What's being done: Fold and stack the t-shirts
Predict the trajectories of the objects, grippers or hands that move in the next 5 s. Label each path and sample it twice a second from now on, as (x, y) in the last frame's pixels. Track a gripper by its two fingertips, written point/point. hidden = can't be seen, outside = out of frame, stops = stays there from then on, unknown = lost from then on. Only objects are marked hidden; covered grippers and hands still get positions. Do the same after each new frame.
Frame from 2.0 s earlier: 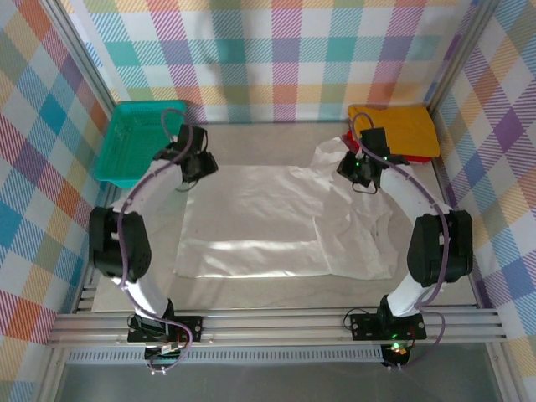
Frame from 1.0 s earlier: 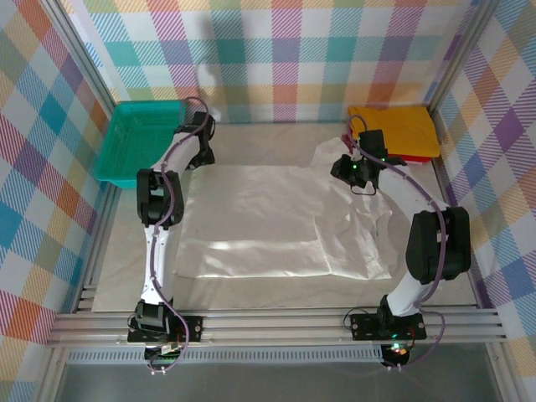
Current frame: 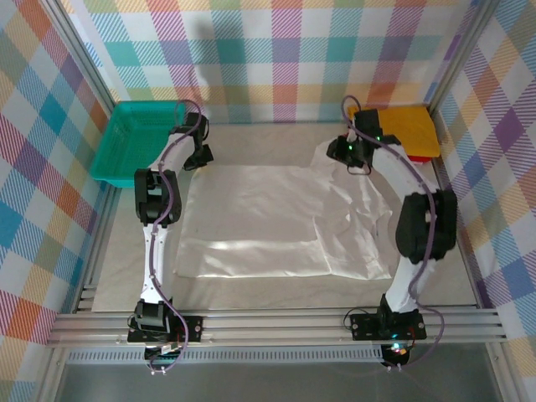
robot's left gripper: (198, 166)/(198, 166) (195, 160)/(196, 160) (194, 157)/(194, 157) (193, 157)/(193, 157) (189, 155)/(190, 155) (183, 156)/(184, 156) (184, 156)/(184, 156) (186, 156)/(186, 156) (188, 155)/(188, 155) (188, 155)/(188, 155) (183, 153)/(183, 153)
robot's right gripper: (331, 154)/(338, 157) (333, 133)/(345, 138) (334, 143)/(338, 145) (339, 134)/(339, 134) (334, 129)/(346, 134) (328, 143)/(339, 148) (329, 142)/(338, 147) (329, 134)/(340, 139) (325, 139)/(332, 143) (326, 142)/(326, 142) (339, 122)/(339, 122)

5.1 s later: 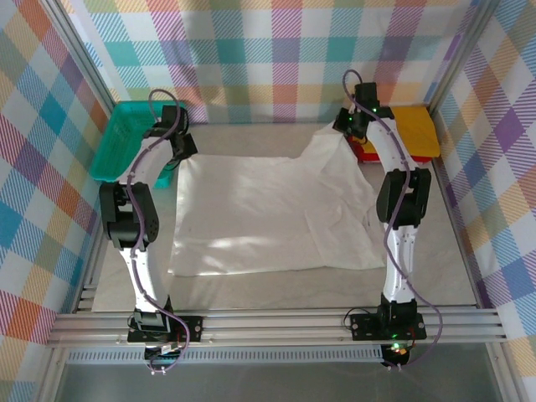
white t-shirt: (281, 209) (281, 214) (281, 221) (281, 225) (281, 229) stops
robot's left gripper: (182, 153)/(182, 153) (179, 167)/(179, 167) (172, 182)/(172, 182) (170, 190)/(170, 190) (171, 204)/(171, 204) (165, 222)/(176, 217) (187, 203)/(198, 200) (187, 204)/(199, 202) (185, 210)/(197, 207) (184, 211)/(196, 209) (186, 215)/(198, 213)
robot's right gripper: (340, 126)/(340, 126) (350, 145)/(350, 145) (354, 163)/(354, 163) (358, 171)/(358, 171) (357, 188)/(357, 188) (360, 210)/(365, 214) (333, 193)/(342, 197) (325, 195)/(332, 199) (327, 200)/(327, 200) (330, 222)/(330, 222) (333, 237)/(340, 242)

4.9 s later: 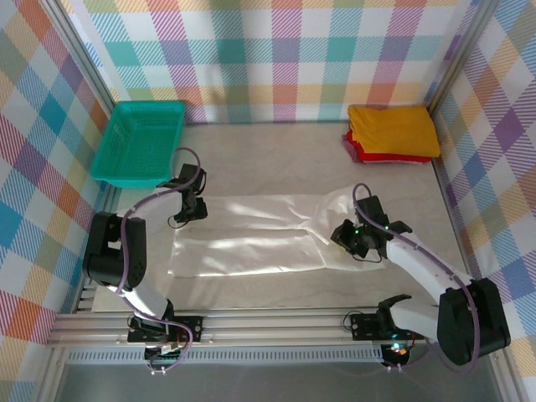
white t-shirt: (281, 232) (281, 232) (281, 232) (281, 232) (281, 232) (280, 235) (280, 236) (273, 231) (258, 222) (251, 218) (251, 218)
robot's left gripper: (186, 216)/(198, 214) (189, 212)/(201, 209) (188, 218)/(199, 214) (188, 217)/(199, 214) (189, 218)/(194, 214) (186, 233)/(190, 229) (190, 217)/(194, 214) (184, 218)/(188, 215) (180, 242)/(184, 238) (180, 240)/(184, 236) (184, 221)/(188, 217)
robot's right gripper: (334, 239)/(338, 242) (348, 200)/(357, 208) (351, 213)/(357, 218) (358, 216)/(363, 221) (358, 241)/(359, 242) (353, 195)/(355, 197) (345, 198)/(345, 198) (344, 193)/(344, 193) (294, 150)/(294, 150) (305, 142)/(306, 142) (314, 184)/(314, 184)

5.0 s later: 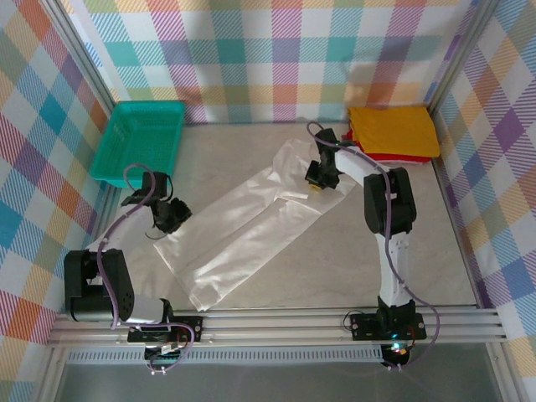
white t-shirt: (251, 218) (240, 210) (242, 210) (244, 210) (265, 216) (265, 216) (264, 210) (268, 204) stops
robot's left gripper: (184, 221)/(188, 217) (186, 220)/(191, 216) (192, 234)/(193, 233) (206, 241)/(206, 241) (238, 257)/(238, 257) (235, 243)/(235, 243) (220, 232)/(220, 232) (238, 181)/(239, 181) (214, 185)/(218, 183) (225, 266)/(235, 263) (215, 279)/(227, 274)
robot's right gripper: (314, 184)/(314, 184) (286, 153)/(286, 153) (283, 148)/(283, 148) (287, 205)/(287, 205) (332, 183)/(332, 183) (300, 196)/(300, 196) (294, 179)/(294, 179) (296, 161)/(296, 161) (298, 170)/(307, 173) (317, 250)/(329, 255) (313, 263)/(324, 269)

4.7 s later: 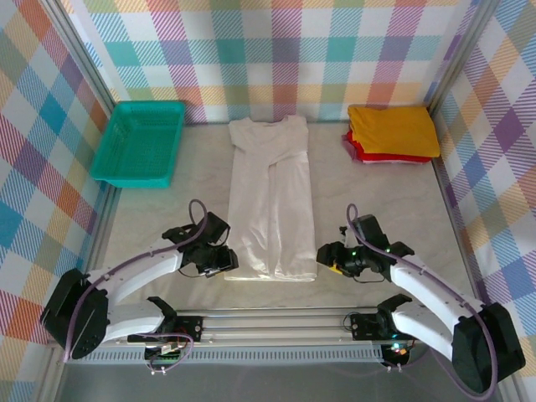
white t-shirt: (271, 201) (271, 201) (271, 201) (271, 201) (271, 201) (271, 201) (271, 203) (273, 204) (275, 198) (275, 187) (275, 179)
robot's left gripper: (223, 270)/(234, 267) (214, 281)/(226, 276) (220, 276)/(231, 271) (224, 275)/(234, 270) (225, 275)/(228, 274) (226, 274)/(227, 274) (227, 273)/(227, 273) (233, 281)/(233, 281) (227, 258)/(227, 258) (239, 206)/(239, 206) (237, 188)/(237, 188)
robot's right gripper: (316, 260)/(328, 266) (311, 264)/(322, 270) (307, 264)/(317, 269) (305, 264)/(316, 269) (304, 265)/(314, 270) (303, 271)/(307, 274) (307, 270)/(307, 270) (310, 283)/(310, 283) (315, 256)/(315, 256) (310, 215)/(310, 215) (308, 190)/(308, 190)

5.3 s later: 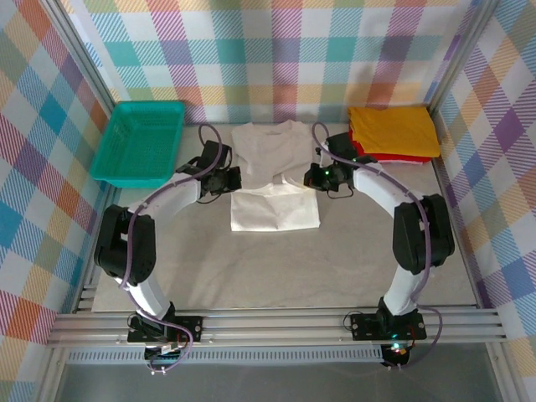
white t-shirt: (275, 178) (275, 174) (275, 173) (275, 173) (275, 176) (276, 191) (277, 200) stops
robot's left gripper: (235, 182)/(235, 182) (239, 167)/(239, 167) (224, 139)/(236, 137) (234, 178)/(243, 177) (236, 202)/(243, 199) (239, 223)/(246, 220) (222, 242)/(232, 237) (233, 255)/(243, 250) (236, 256)/(244, 252) (241, 253)/(241, 253) (239, 252)/(240, 252)
robot's right gripper: (306, 183)/(306, 183) (303, 167)/(303, 167) (303, 143)/(312, 145) (302, 174)/(302, 174) (303, 205)/(303, 205) (305, 231)/(305, 231) (317, 225)/(326, 230) (324, 232)/(333, 238) (325, 235)/(333, 241) (325, 237)/(335, 244) (318, 244)/(327, 249)

